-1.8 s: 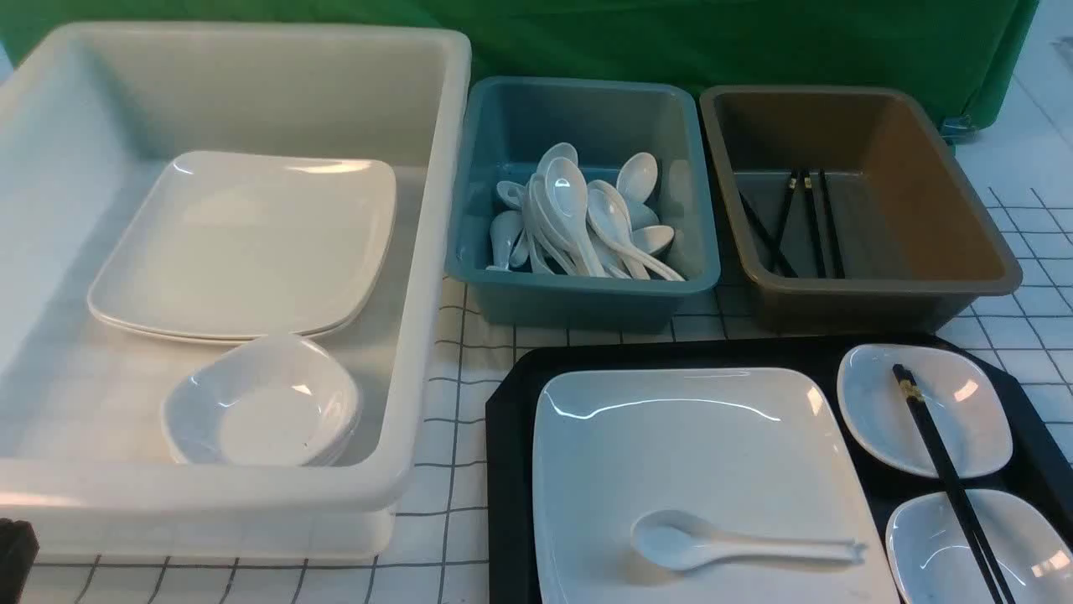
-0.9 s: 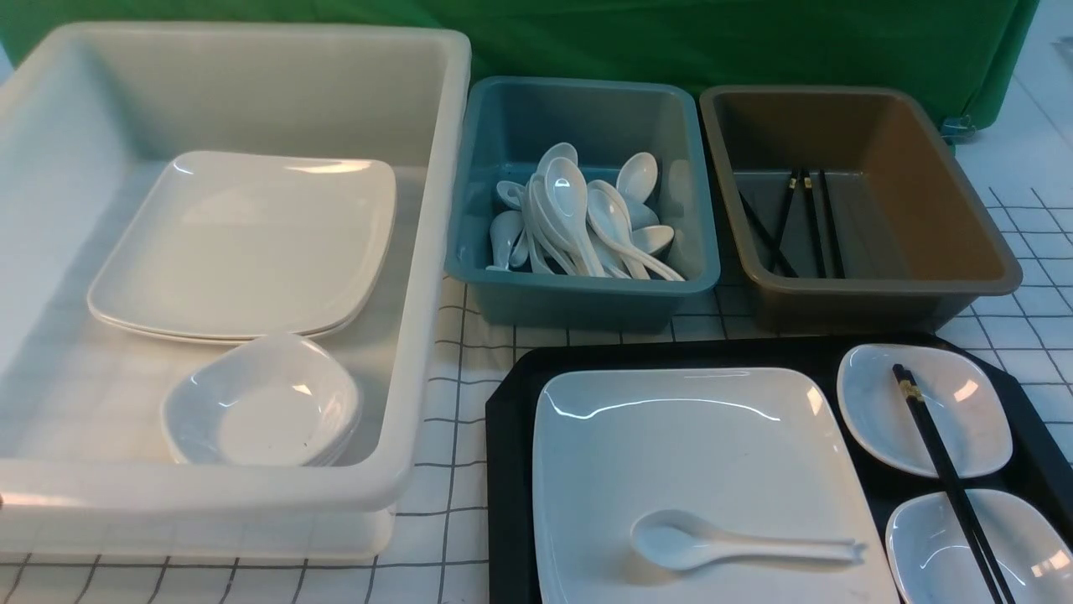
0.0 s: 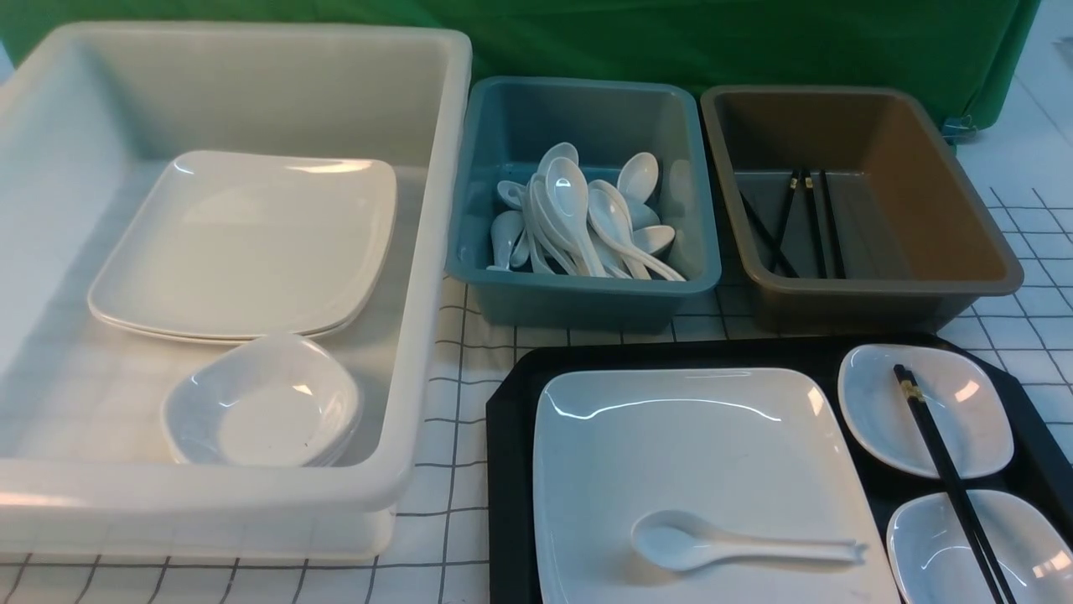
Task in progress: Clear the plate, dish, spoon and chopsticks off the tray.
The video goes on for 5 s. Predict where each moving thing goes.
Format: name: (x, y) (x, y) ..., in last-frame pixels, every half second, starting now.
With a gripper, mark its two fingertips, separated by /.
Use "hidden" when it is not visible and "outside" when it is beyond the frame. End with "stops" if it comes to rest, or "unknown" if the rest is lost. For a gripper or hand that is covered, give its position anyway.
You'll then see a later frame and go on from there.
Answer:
pair of black chopsticks: (957, 492) (957, 492) (957, 492) (957, 492) (968, 487) (981, 481) (981, 460) (932, 380) (883, 299) (842, 234) (838, 231)
robot's left gripper: outside outside (180, 319)/(180, 319) (608, 391)/(609, 391) (695, 384)/(695, 384) (693, 387)/(693, 387) (711, 356)/(711, 356) (698, 43)/(698, 43) (638, 145)/(639, 145) (619, 283)/(619, 283) (777, 492)/(780, 496)
robot's right gripper: outside outside outside (938, 392)/(995, 393) (905, 426)/(935, 428) (911, 425)/(926, 426) (922, 372)/(938, 372) outside (877, 69)/(895, 71) (874, 141)/(892, 142) (995, 308)/(995, 308)

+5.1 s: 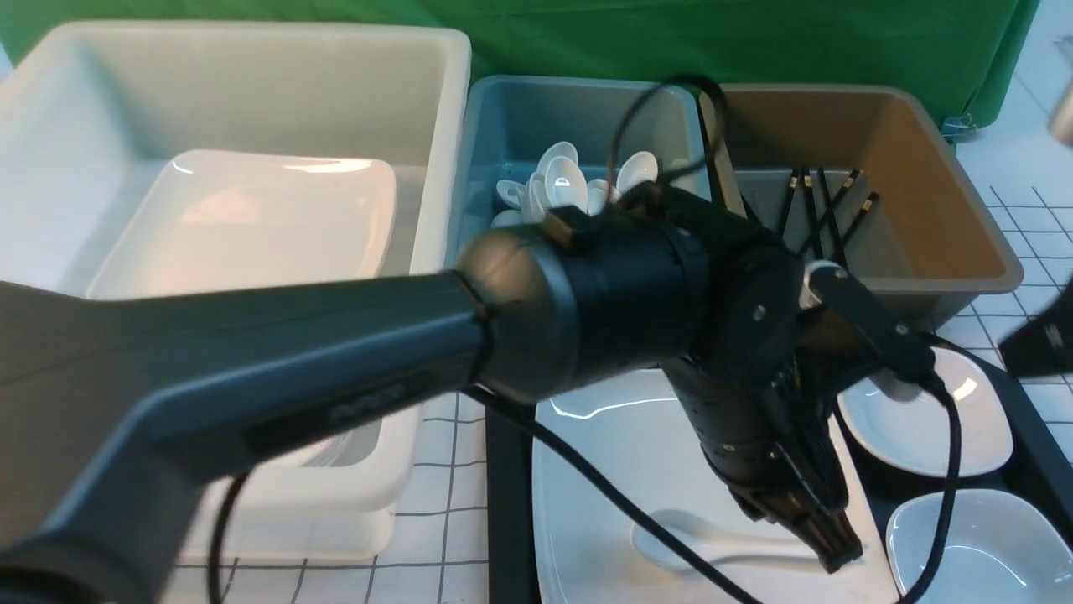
white soup spoon: (738, 542) (738, 437) (738, 333) (695, 250) (587, 198) (557, 253) (557, 253) hidden hidden hidden (557, 253)
small white dish: (982, 557) (982, 557) (982, 557) (982, 557) (982, 557) (982, 557) (982, 557) (982, 557) (988, 556) (1004, 561) (971, 390)
robot's left gripper: (784, 496)/(792, 507) (759, 512)/(787, 576) (760, 503)/(767, 517) (704, 114)/(717, 121) (595, 127)/(623, 133) (596, 152)/(619, 158) (678, 406)/(678, 406) (721, 445)/(722, 445) (737, 454)/(738, 454) (735, 452)/(736, 452) (672, 339)/(673, 339)
robot's right gripper: (1015, 357)/(1017, 357) outside outside outside (1048, 95)/(1055, 92) (1039, 240)/(1045, 237) (951, 578)/(996, 544) outside outside outside (1023, 408)/(1030, 404)

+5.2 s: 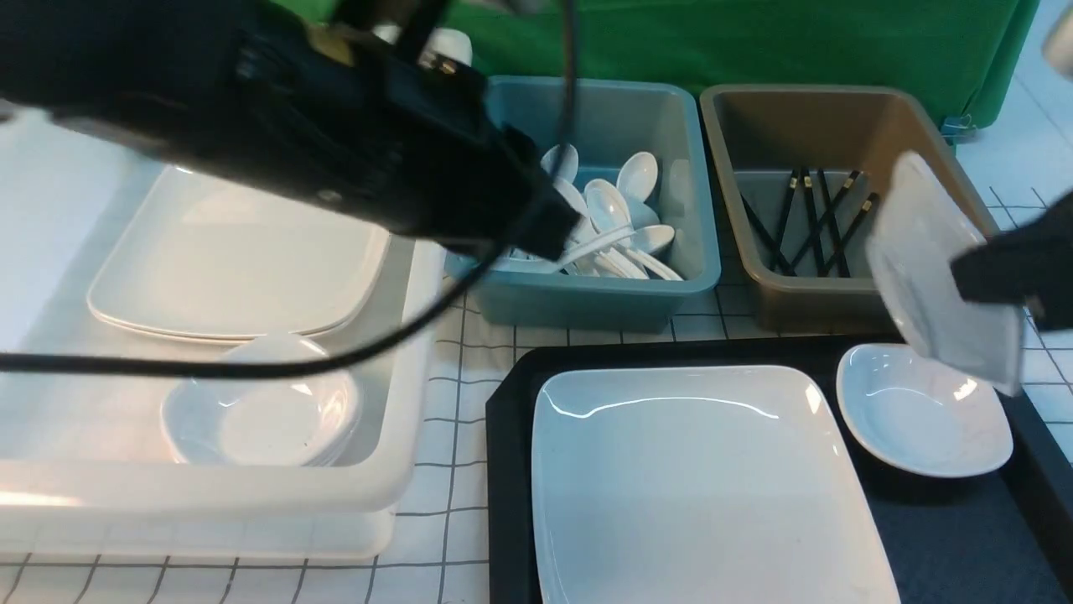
small white dish: (944, 272) (446, 168) (268, 322) (265, 401) (255, 399) stops
small white dish: (924, 409) (924, 409) (924, 409) hidden (924, 409) (924, 409) (924, 409) (924, 389) (872, 288) (594, 169) (299, 313)
robot's left gripper: (554, 210)/(554, 210) (20, 85)/(20, 85) outside outside (193, 191)/(193, 191) (639, 386)/(640, 386) (687, 476)/(687, 476) (686, 476)/(686, 476) (641, 353)/(641, 353) (196, 105)/(196, 105) outside
robot's right gripper: (963, 277)/(969, 273) (446, 158)/(452, 153) (248, 326)/(253, 321) (235, 381)/(265, 348) (535, 29)/(537, 27) (969, 371)/(989, 359) (898, 475)/(946, 438) (885, 464)/(903, 448) (880, 291)/(886, 287) (463, 162)/(468, 157) (201, 357)/(206, 352)

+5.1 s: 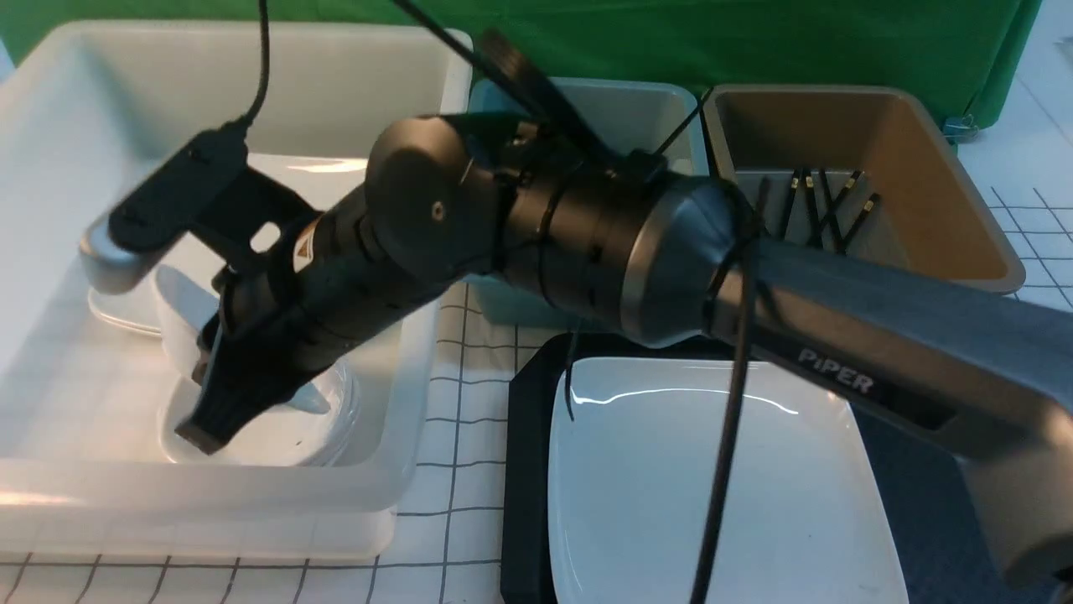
small white dish: (240, 342) (263, 398) stops
white square plate: (719, 492) (719, 492) (719, 492) (719, 492) (719, 492) (716, 491) (688, 455) (555, 313) (423, 172) (310, 67) (278, 107)
robot's left gripper: outside outside (118, 173)/(118, 173) (476, 323)/(476, 323) (587, 377)/(588, 377) (580, 376)/(580, 376) (563, 381)/(563, 381) (512, 304)/(513, 305) (209, 127)/(210, 127) outside outside
robot's right gripper: (210, 379)/(215, 374) (197, 414)/(248, 353) (694, 115)/(695, 114) (915, 353)/(933, 352) (819, 402)/(867, 406) (789, 410)/(807, 408) (809, 359)/(816, 358) (871, 250)/(874, 250) outside outside outside

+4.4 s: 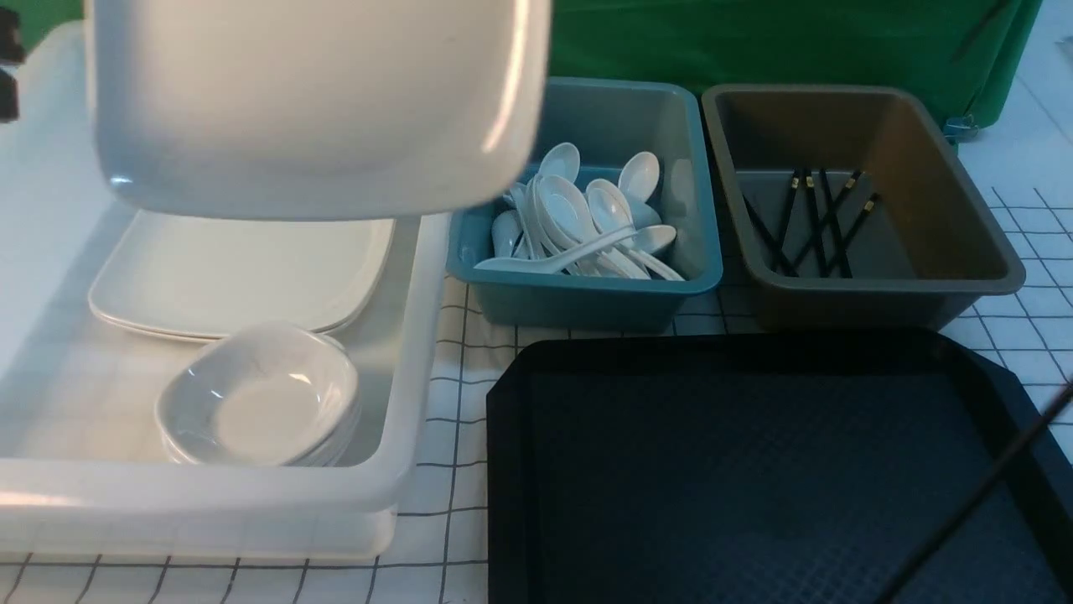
white square plate: (317, 59) (285, 99) (253, 138) (252, 173) (273, 205) (263, 229) (238, 243) stops
robot's left gripper: outside outside outside outside outside outside (28, 222)/(29, 222) (103, 357)/(103, 357) (113, 338)/(113, 338) (115, 272)/(116, 272) (234, 92)/(234, 92)
robot's right gripper: outside outside (335, 1)/(339, 0) (348, 41)/(351, 40) (346, 49)/(369, 45) (340, 46)/(380, 40) outside outside outside outside outside

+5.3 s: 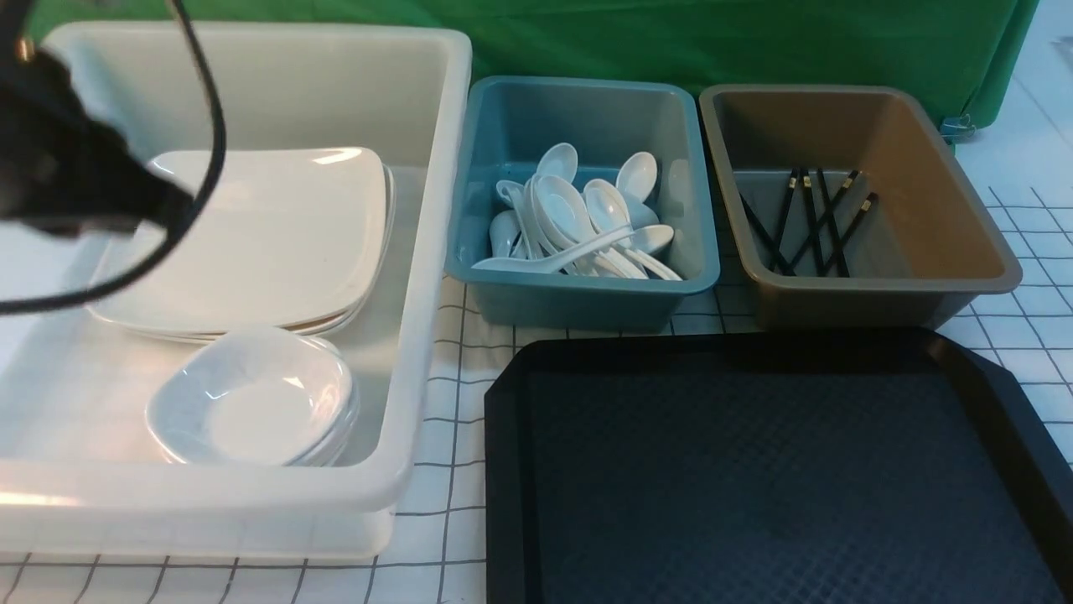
robot's left gripper: (130, 203)/(131, 203) (108, 361)/(109, 361) (113, 278)/(114, 279) (178, 113)/(180, 113) outside outside outside outside outside outside/(1, 534) (0, 536)/(2, 536)

